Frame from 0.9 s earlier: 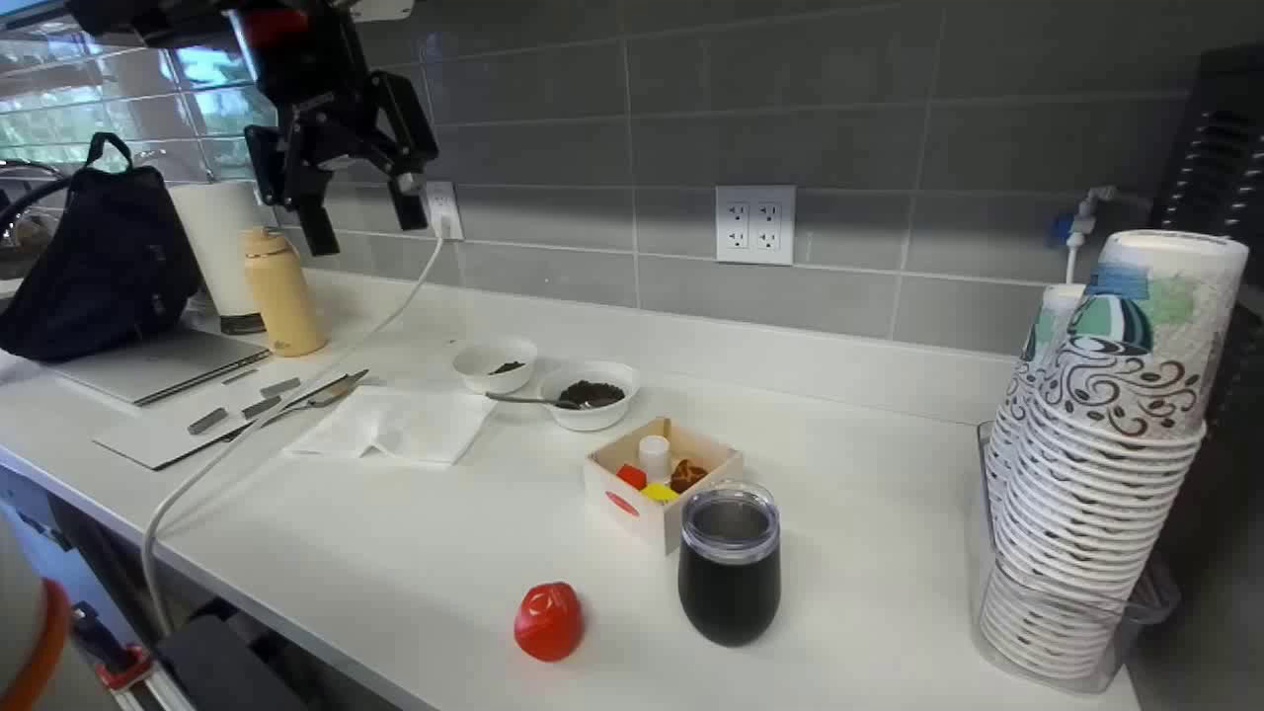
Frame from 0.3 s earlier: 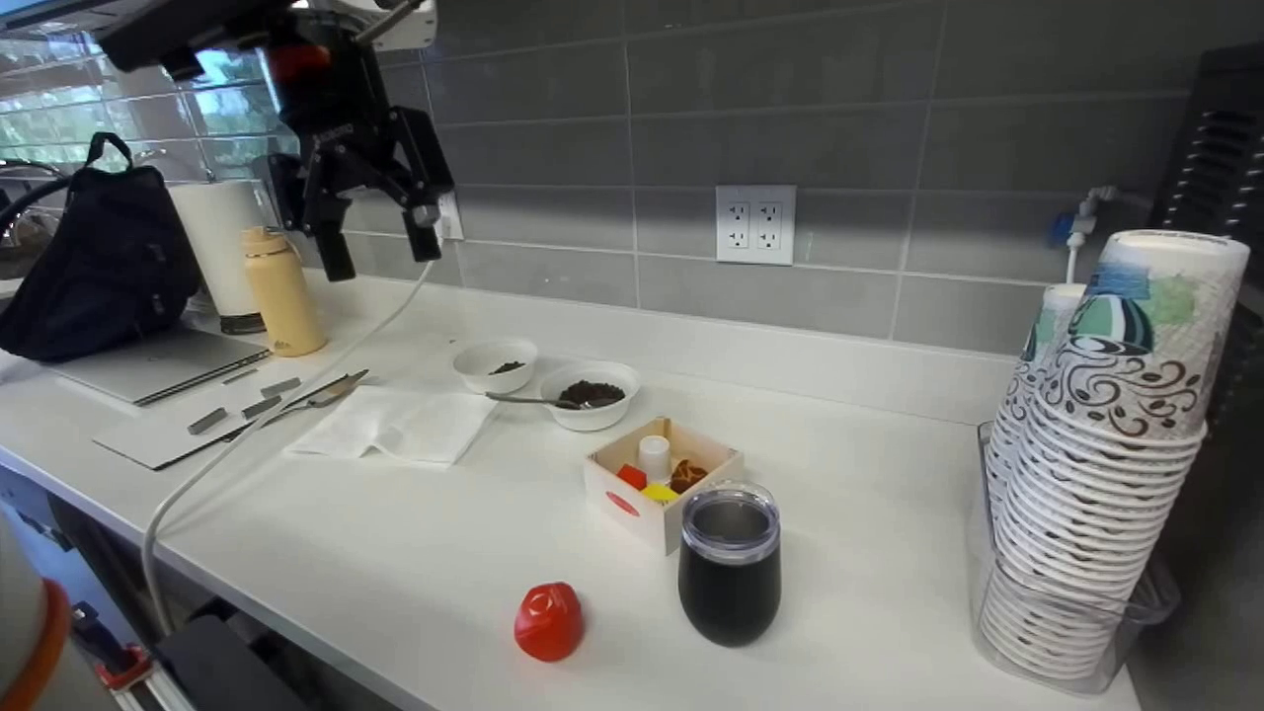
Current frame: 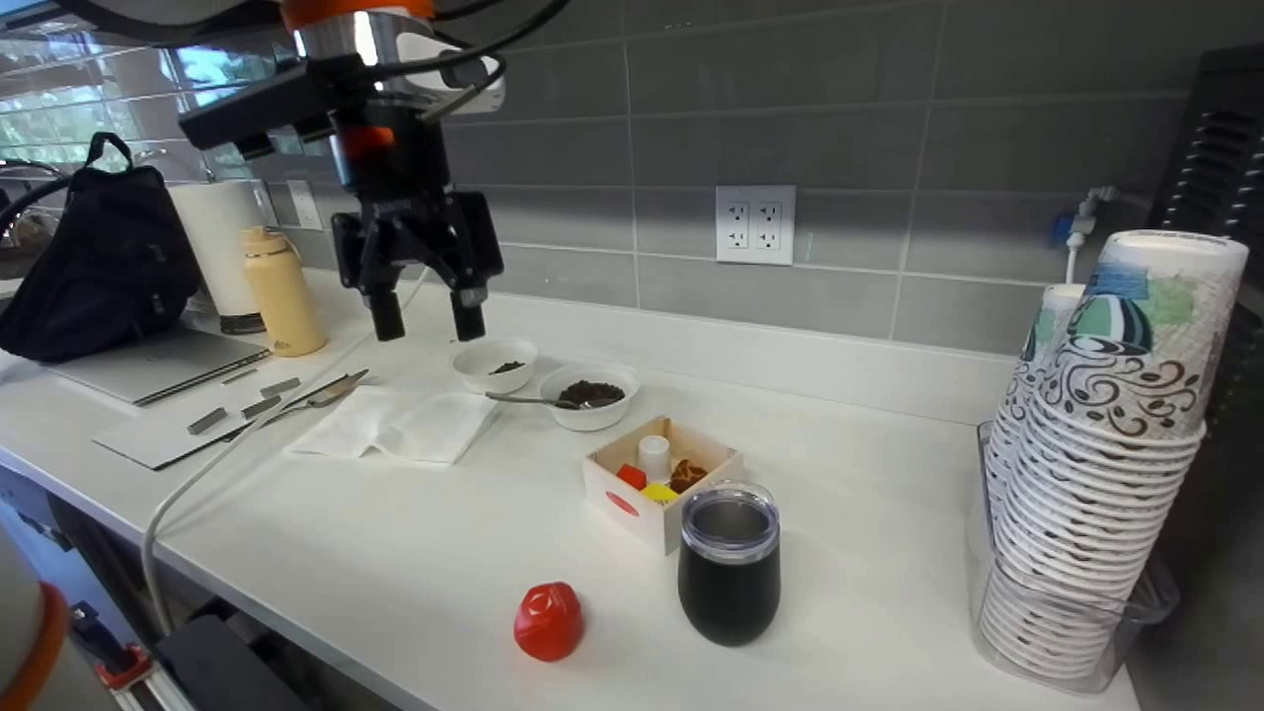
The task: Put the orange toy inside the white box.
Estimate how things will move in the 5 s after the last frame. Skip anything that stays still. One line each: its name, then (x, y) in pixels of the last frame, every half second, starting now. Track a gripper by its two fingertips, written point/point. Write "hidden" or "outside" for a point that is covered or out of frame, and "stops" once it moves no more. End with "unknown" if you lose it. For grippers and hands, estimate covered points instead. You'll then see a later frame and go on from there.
red-orange toy: (549, 622) (549, 622) (549, 622) (549, 622) (549, 622) (550, 617) (554, 594) (571, 517) (599, 458) (631, 448) (658, 438)
gripper: (472, 335)/(397, 338) (540, 414)/(469, 396) (570, 492)/(504, 460) (571, 553)/(506, 514) (582, 606)/(520, 560) (583, 631)/(537, 595) (573, 622)/(550, 605) (593, 541)/(571, 528) (627, 439)/(606, 429) (653, 435)/(632, 425) (689, 440)/(669, 431)

